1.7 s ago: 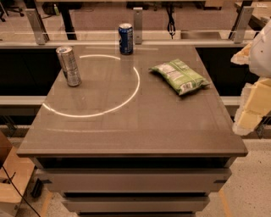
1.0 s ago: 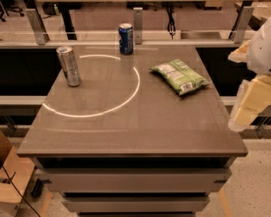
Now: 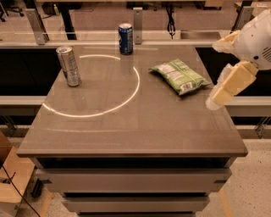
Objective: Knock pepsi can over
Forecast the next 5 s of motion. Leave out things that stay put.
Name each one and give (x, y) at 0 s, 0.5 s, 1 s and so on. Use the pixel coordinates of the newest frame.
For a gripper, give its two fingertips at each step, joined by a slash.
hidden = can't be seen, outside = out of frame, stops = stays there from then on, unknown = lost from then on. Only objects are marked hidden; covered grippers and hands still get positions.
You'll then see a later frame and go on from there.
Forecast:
robot gripper: (211, 106)/(214, 46) (200, 105)/(209, 51) (184, 94)/(202, 47) (169, 80)/(195, 41) (166, 71)/(194, 36) (157, 67)/(185, 34) (148, 64)/(177, 33) (140, 61)/(169, 34) (131, 58)/(158, 35) (129, 57)/(156, 36) (123, 54)/(149, 35)

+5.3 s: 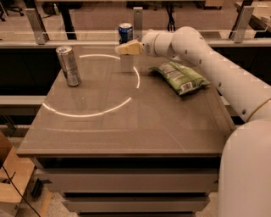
blue pepsi can: (126, 39) (126, 39) (126, 39) (126, 39) (126, 39) (126, 38) (127, 37) (131, 35) (138, 39) (142, 46) (143, 56)
robot gripper: (117, 50)/(144, 33) (112, 49)/(139, 32) (108, 47)/(134, 31) (109, 45)/(132, 32) (111, 43)/(130, 32) (117, 40)/(125, 34) (119, 38)/(124, 33) (124, 38)/(128, 32) (131, 45)/(134, 35) (137, 53)/(138, 41) (140, 64)/(139, 49)

